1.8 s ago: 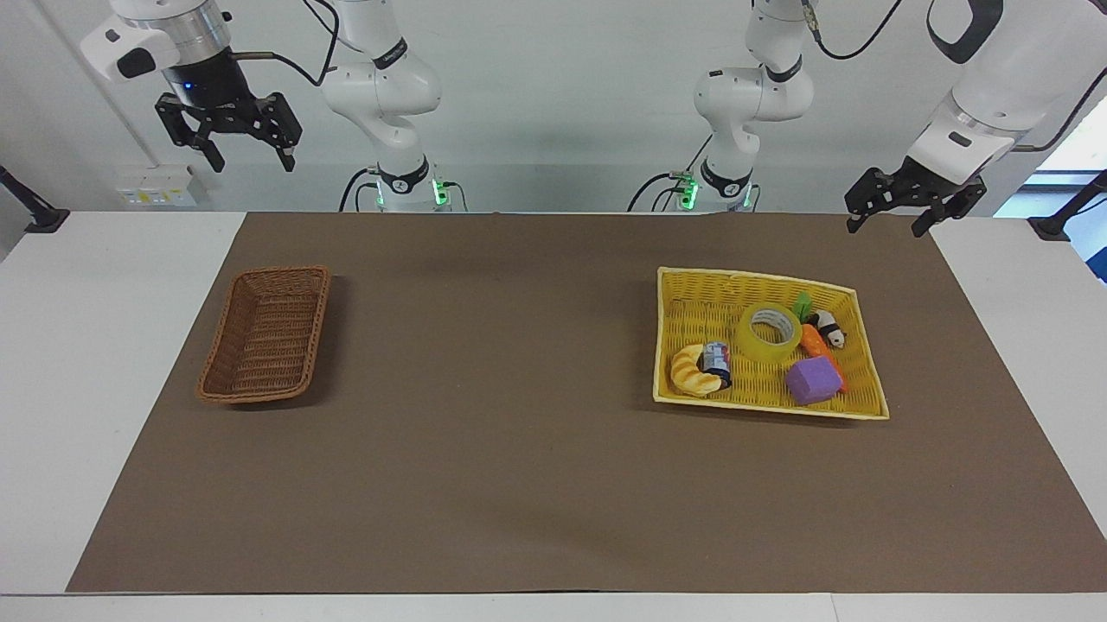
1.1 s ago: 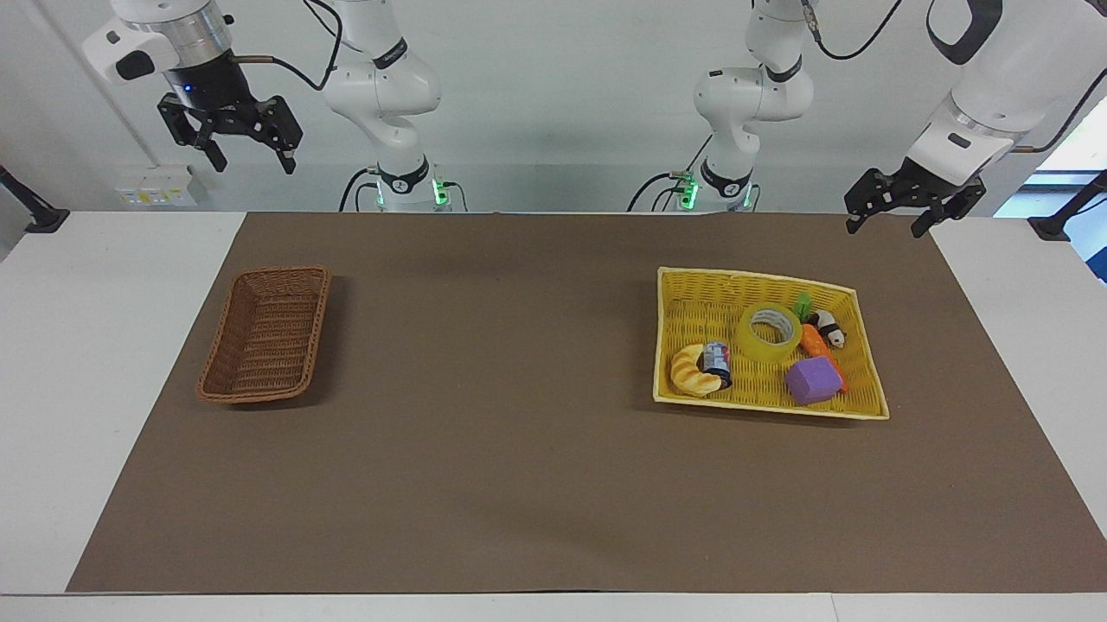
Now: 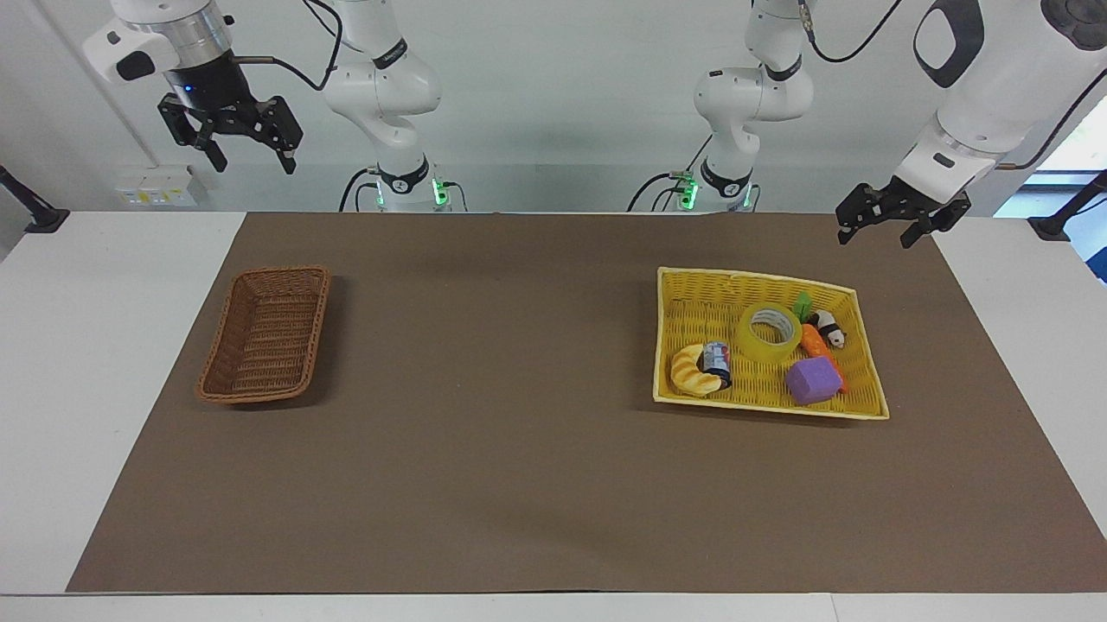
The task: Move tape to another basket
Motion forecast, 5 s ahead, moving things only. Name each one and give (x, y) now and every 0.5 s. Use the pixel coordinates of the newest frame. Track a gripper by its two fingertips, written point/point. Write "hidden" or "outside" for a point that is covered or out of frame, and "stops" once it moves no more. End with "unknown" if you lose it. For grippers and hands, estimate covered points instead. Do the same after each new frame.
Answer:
yellow tape roll: (768, 332) (768, 332) (768, 332) (768, 332) (768, 332) (768, 332) (767, 333) (763, 336) (778, 329) (815, 305) (812, 299)
robot's left gripper: (845, 240)/(904, 243) (830, 258)/(885, 261) (818, 277)/(871, 279) (799, 301)/(849, 302) (777, 332)/(822, 333) (773, 341)/(798, 342) (771, 342)/(795, 343) (775, 344)/(786, 345) (789, 335)/(800, 336) (831, 311)/(843, 311) (838, 305)/(851, 305)
robot's right gripper: (225, 167)/(289, 169) (226, 167)/(289, 169) (225, 166)/(289, 168) (225, 166)/(289, 168) (225, 166)/(289, 168) (225, 165)/(289, 168) (224, 165)/(288, 168) (224, 165)/(288, 168) (226, 166)/(289, 168) (242, 169)/(303, 169) (323, 206)/(381, 199)

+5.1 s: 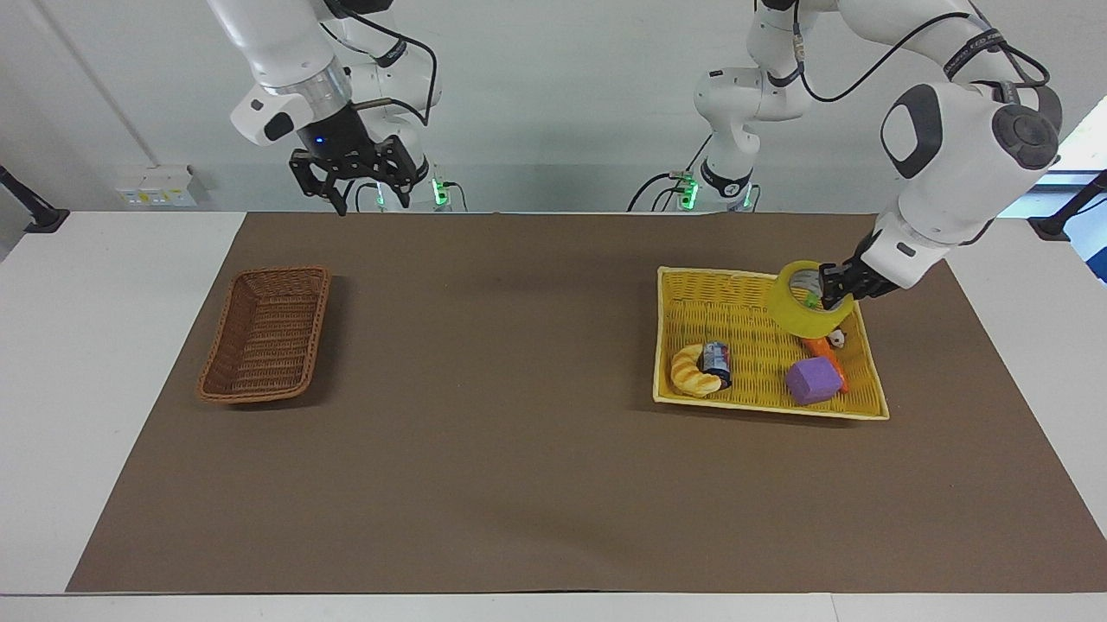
yellow tape roll: (809, 299) (712, 288) (629, 266) (582, 254) (584, 257) (585, 259) (582, 257) (563, 257) (472, 273) (346, 280) (283, 286)
robot's left gripper: (829, 305)/(841, 305) (729, 294)/(742, 294) (645, 274)/(657, 276) (596, 260)/(607, 264) (603, 267)/(613, 272) (598, 270)/(609, 274) (591, 263)/(619, 276) (637, 259)/(679, 276) (726, 280)/(771, 285) (811, 267)/(864, 272) (849, 230)/(907, 233)
robot's right gripper: (344, 211)/(402, 203) (444, 222)/(495, 216) (535, 244)/(582, 244) (545, 248)/(591, 249) (542, 250)/(587, 252) (558, 250)/(581, 252) (561, 254)/(570, 255) (560, 256)/(564, 257) (458, 276)/(462, 276) (324, 288)/(328, 287) (259, 289)/(263, 288)

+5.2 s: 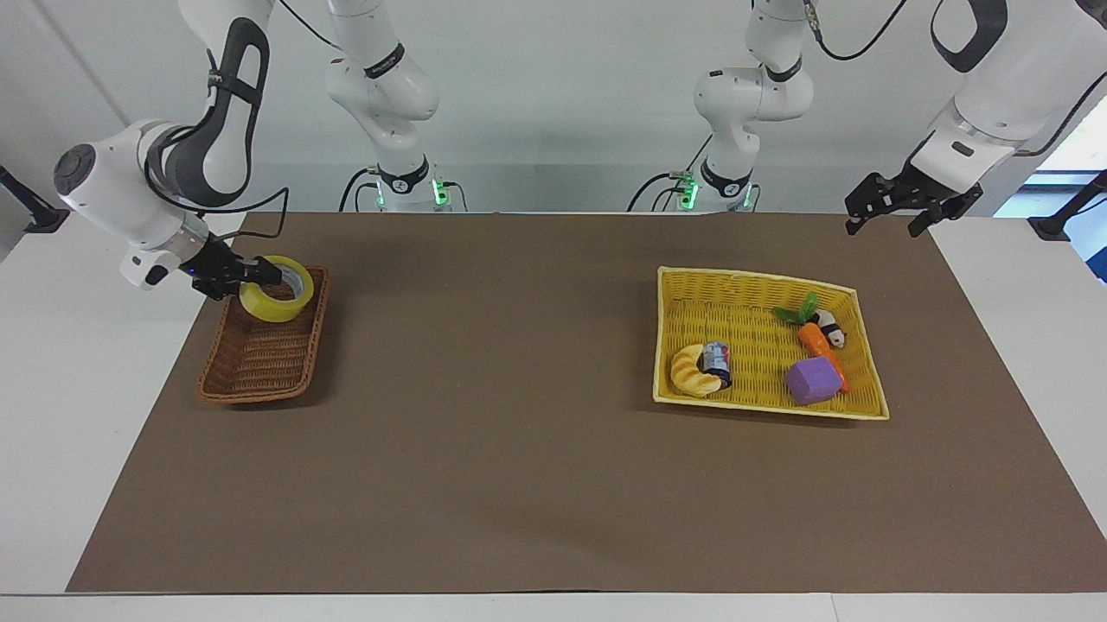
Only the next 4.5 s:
yellow tape roll: (277, 289) (278, 302) (268, 313) stops
robot's right gripper: (261, 296)/(265, 295) (261, 309)/(271, 306) (231, 316)/(272, 307) (226, 319)/(278, 310) (258, 282)/(312, 285) (226, 208)/(282, 216) (217, 174)/(271, 183) (213, 172)/(269, 180) (212, 172)/(272, 180) (219, 175)/(281, 182)

